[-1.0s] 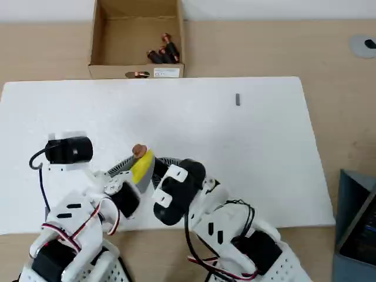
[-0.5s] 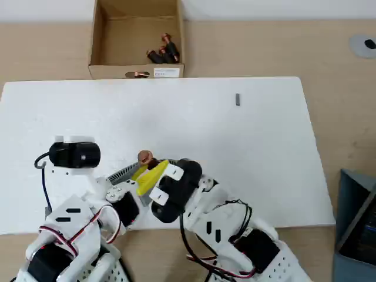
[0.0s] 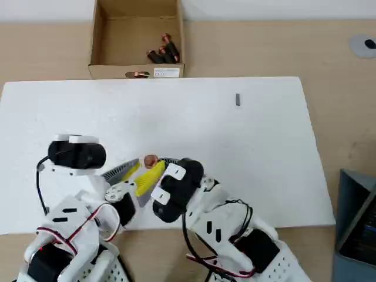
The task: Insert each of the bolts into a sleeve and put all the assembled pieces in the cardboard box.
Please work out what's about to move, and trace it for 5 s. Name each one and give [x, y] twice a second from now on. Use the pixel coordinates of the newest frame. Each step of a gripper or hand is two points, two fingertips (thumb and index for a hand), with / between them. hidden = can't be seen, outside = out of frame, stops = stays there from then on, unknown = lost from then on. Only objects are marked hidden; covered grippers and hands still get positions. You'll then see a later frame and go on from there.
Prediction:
copper bolt: [154, 165] [175, 155] [196, 145] hidden hidden hidden hidden hidden hidden hidden [140, 73]
black sleeve: [159, 169] [179, 159] [199, 150] hidden hidden hidden hidden hidden hidden hidden [147, 72]
left gripper: [139, 160]/[164, 161] [108, 160]/[125, 160] [77, 161]/[86, 160] [71, 164]/[78, 163] [71, 168]/[79, 168] [71, 172]/[79, 172] stops
right gripper: [154, 174]/[162, 160] [173, 165]/[183, 154] [193, 157]/[205, 149] [184, 123]/[196, 115] [167, 83]/[179, 75] [150, 43]/[162, 35] [149, 54]/[160, 44] [149, 55]/[159, 32] [150, 42]/[159, 15] [161, 33]/[171, 12] [192, 29]/[202, 13]

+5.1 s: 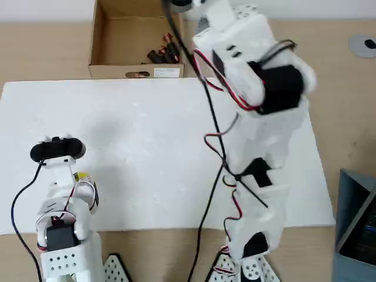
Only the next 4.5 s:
right gripper: [199, 28]/[209, 14] [256, 47]/[268, 36] [246, 126]/[258, 119] [236, 160]/[246, 154] [227, 178]/[236, 173] [225, 178]/[234, 174] stops
human hand: outside outside outside outside outside outside outside [375, 259]/[354, 279] [366, 238]/[348, 279] [367, 239]/[348, 279]

